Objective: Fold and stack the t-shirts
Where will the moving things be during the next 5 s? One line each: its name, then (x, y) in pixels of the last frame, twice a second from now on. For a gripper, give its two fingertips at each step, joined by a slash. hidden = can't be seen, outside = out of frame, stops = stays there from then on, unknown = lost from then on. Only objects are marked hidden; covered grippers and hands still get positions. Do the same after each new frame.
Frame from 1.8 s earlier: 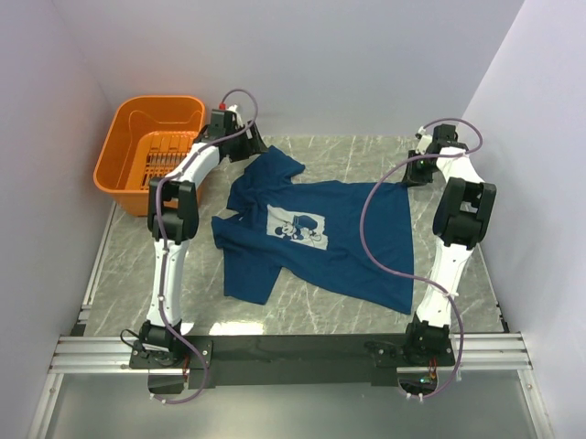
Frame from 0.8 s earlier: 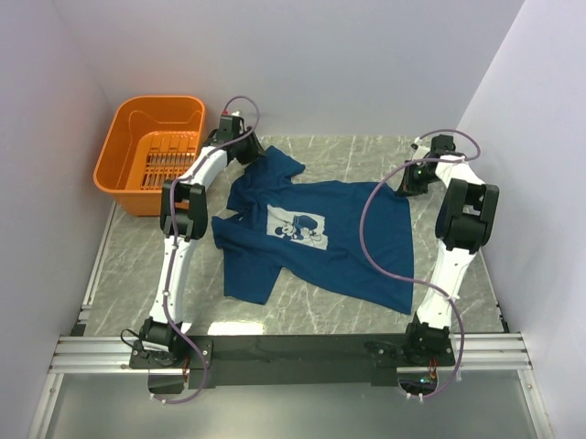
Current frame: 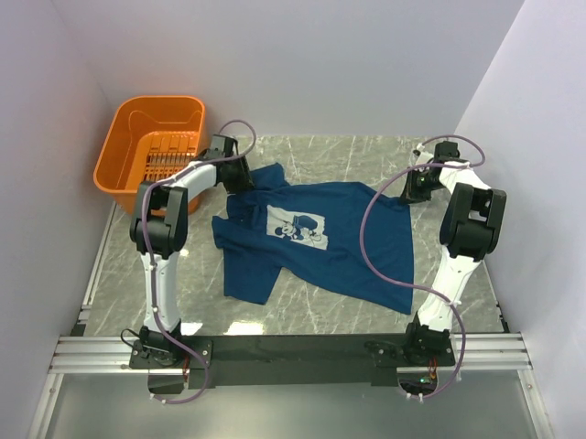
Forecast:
blue t-shirt with cartoon print: (315, 235) (315, 235) (315, 235) (315, 235) (315, 235) (315, 235) (315, 235) (315, 235) (315, 233) (315, 229) (319, 216)
robot's left gripper: (244, 190)/(254, 186) (237, 172)/(248, 166) (236, 176)/(246, 170) (233, 176)/(246, 170) (229, 179)/(243, 174) (227, 170)/(241, 164) (226, 180)/(239, 174) (233, 178)/(234, 177) (241, 163)/(241, 163) (237, 135)/(237, 135) (231, 117)/(231, 117)
robot's right gripper: (399, 203)/(399, 203) (398, 203)/(398, 203) (398, 202)/(398, 202) (398, 202)/(398, 202) (398, 202)/(398, 202) (398, 202)/(398, 202) (399, 202)/(399, 202) (399, 202)/(399, 202) (401, 199)/(401, 199) (408, 171)/(408, 171) (423, 160)/(423, 160)

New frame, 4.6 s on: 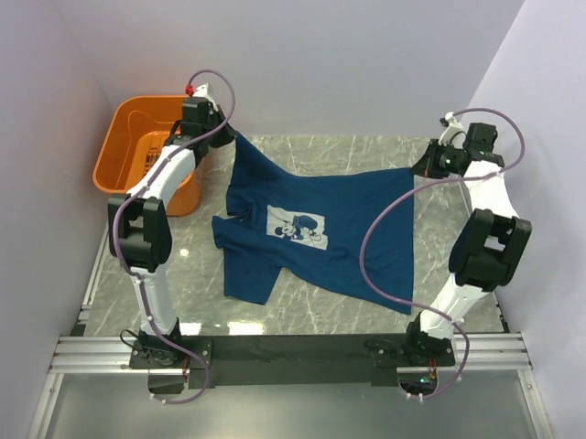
blue t-shirt with cartoon print: (315, 228) (321, 203) (296, 171) (272, 181) (311, 226) (321, 240) stops
robot's left gripper: (237, 134)/(237, 134) (225, 103)/(225, 103) (144, 34)/(144, 34) (51, 23)/(51, 23) (181, 62)/(181, 62) (252, 134)/(252, 134) (256, 125)/(256, 125) (257, 128)/(257, 128) (257, 142)/(257, 142) (254, 140)/(254, 140) (248, 148)/(248, 148)
robot's right gripper: (410, 171)/(410, 171) (434, 151)/(434, 151) (500, 110)/(500, 110) (481, 104)/(481, 104) (487, 127)/(487, 127) (427, 189)/(427, 189) (432, 168)/(432, 168) (432, 168)/(432, 168) (426, 170)/(426, 170) (429, 178)/(429, 178) (431, 181)/(431, 181)

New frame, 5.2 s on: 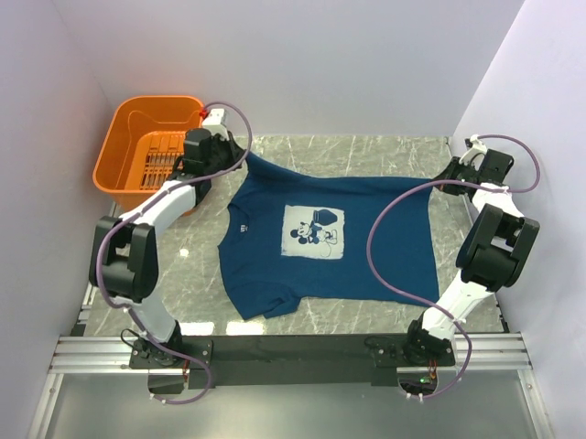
robot's left gripper: (246, 152)/(246, 152) (244, 158)/(244, 158) (242, 166)/(242, 166) (239, 173)/(239, 173) (243, 182)/(243, 182) (243, 184)/(243, 184) (237, 190)/(245, 191) (233, 178)/(253, 179) (243, 193)/(260, 191) (262, 200)/(276, 200) (271, 202)/(274, 202)
robot's right gripper: (431, 182)/(431, 182) (434, 189)/(434, 189) (438, 190)/(438, 190) (437, 193)/(437, 193) (434, 202)/(434, 202) (434, 206)/(434, 206) (441, 203)/(449, 205) (420, 206)/(428, 206) (398, 216)/(405, 217) stops

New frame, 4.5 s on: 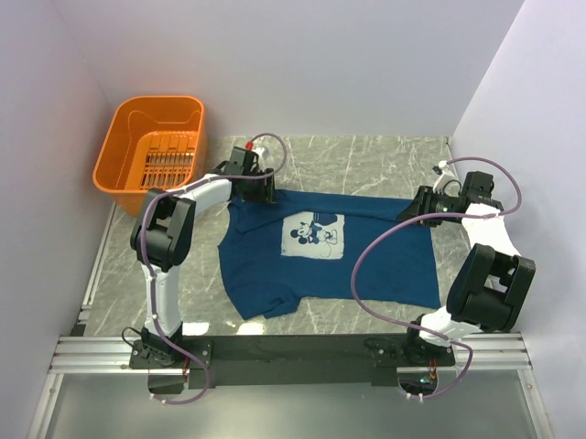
robot's left gripper: (263, 201)/(277, 201) (272, 203)/(274, 203) (274, 211)/(274, 211) (279, 226)/(281, 226) (263, 213)/(279, 218) (227, 231)/(248, 226) (223, 233)/(243, 226) (217, 237)/(237, 229) stops
robot's right gripper: (397, 217)/(404, 218) (397, 217)/(404, 218) (398, 218)/(405, 219) (398, 218)/(405, 219) (398, 219)/(405, 220) (347, 226)/(355, 223) (288, 239)/(298, 237) (285, 237)/(291, 237) (292, 239)/(292, 239) (295, 236)/(295, 236) (300, 239)/(300, 239)

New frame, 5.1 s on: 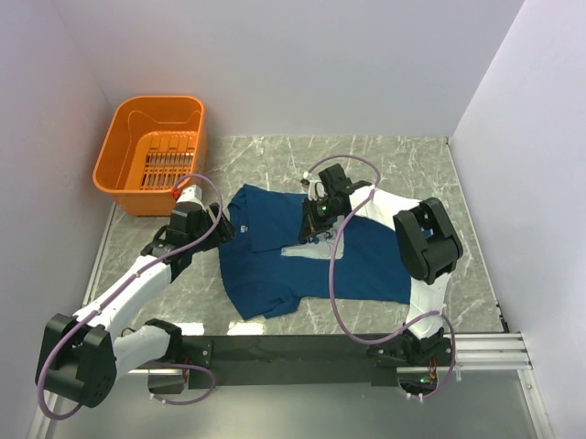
robot's left gripper: (214, 237)/(235, 229) (213, 237)/(234, 229) (203, 234)/(226, 222) (209, 276)/(225, 257) (198, 281)/(214, 259) (178, 259)/(195, 240) (191, 258)/(209, 241) (223, 270)/(236, 259) (249, 295)/(262, 288) (261, 293)/(268, 290) (266, 281)/(266, 281)
robot's right gripper: (300, 238)/(300, 238) (301, 239)/(312, 237) (360, 227)/(367, 209) (313, 309)/(306, 291) (285, 321)/(278, 305) (278, 312)/(278, 312) (298, 254)/(302, 247) (294, 288)/(291, 276) (314, 269)/(313, 256) (341, 257)/(343, 244) (364, 264)/(367, 251)

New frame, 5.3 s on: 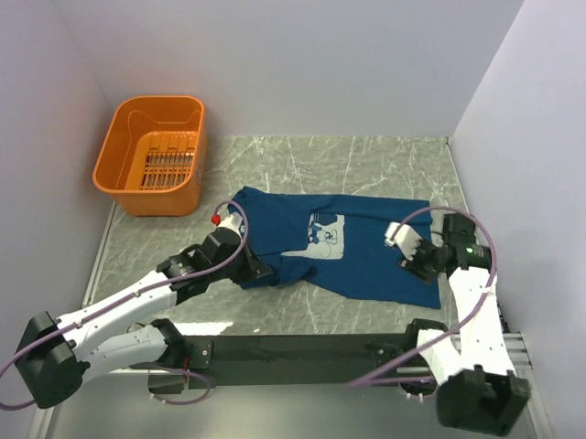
robot's left gripper: (268, 270)/(268, 270) (262, 269)/(262, 269) (257, 276)/(257, 276) (257, 276)/(257, 276) (256, 268)/(256, 268) (249, 252)/(249, 252) (240, 245)/(240, 245) (233, 229)/(233, 229) (236, 240)/(236, 240) (243, 254)/(243, 254) (245, 231)/(245, 231)
robot's right gripper: (411, 273)/(416, 261) (435, 294)/(445, 286) (434, 296)/(441, 290) (432, 310)/(437, 304) (434, 296)/(434, 296) (429, 277)/(429, 277) (431, 264)/(431, 264) (432, 262)/(432, 262) stops

